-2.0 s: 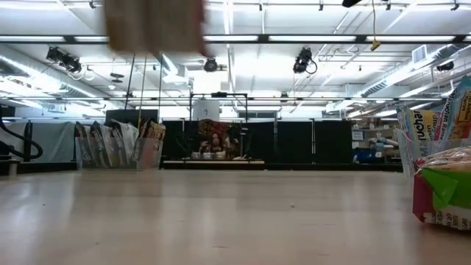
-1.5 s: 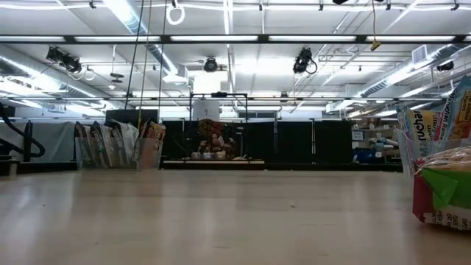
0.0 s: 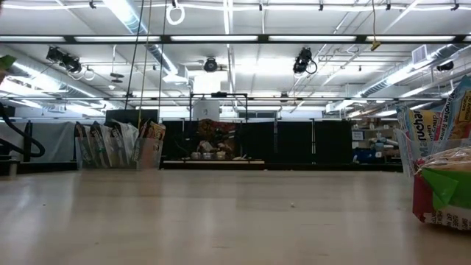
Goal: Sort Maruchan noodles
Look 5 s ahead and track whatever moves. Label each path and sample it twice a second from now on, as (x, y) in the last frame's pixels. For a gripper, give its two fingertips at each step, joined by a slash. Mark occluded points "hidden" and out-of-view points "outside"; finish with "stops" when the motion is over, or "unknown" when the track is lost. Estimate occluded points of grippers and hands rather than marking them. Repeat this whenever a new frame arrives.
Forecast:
yellow noodle packet with green tape: (455, 189) (455, 189) (455, 189) (455, 189) (443, 188) (423, 186) (403, 185) (308, 183) (232, 182) (233, 182) (233, 177)
robot's left gripper: outside outside (40, 32)/(16, 15) outside outside outside outside outside (193, 51)/(176, 43) (218, 144)/(187, 161) (224, 171)/(213, 186)
robot's right gripper: outside outside outside outside outside/(386, 9) outside outside (291, 109)/(287, 116) outside outside outside

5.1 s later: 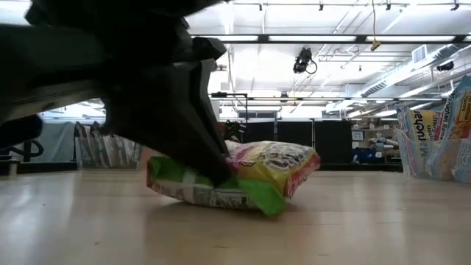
yellow noodle packet with green tape: (233, 175) (176, 75) (89, 18) hidden hidden hidden hidden hidden hidden hidden hidden
robot's left gripper: (225, 173)/(222, 179) (215, 20)/(215, 19) outside outside outside outside outside outside outside outside (234, 28)/(234, 28)
robot's right gripper: outside outside outside outside outside outside outside outside outside outside (305, 13)/(305, 13)

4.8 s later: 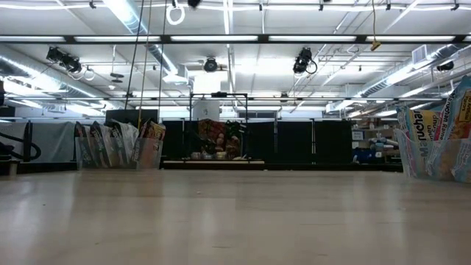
robot's left gripper: outside (210, 79)/(211, 79) (193, 67)/(194, 67) (127, 34)/(127, 33) (100, 12)/(99, 11) (124, 58)/(123, 57) stops
robot's right gripper: outside (313, 52)/(313, 52) (355, 17)/(355, 17) (383, 19)/(382, 20) (383, 39)/(382, 40) stops

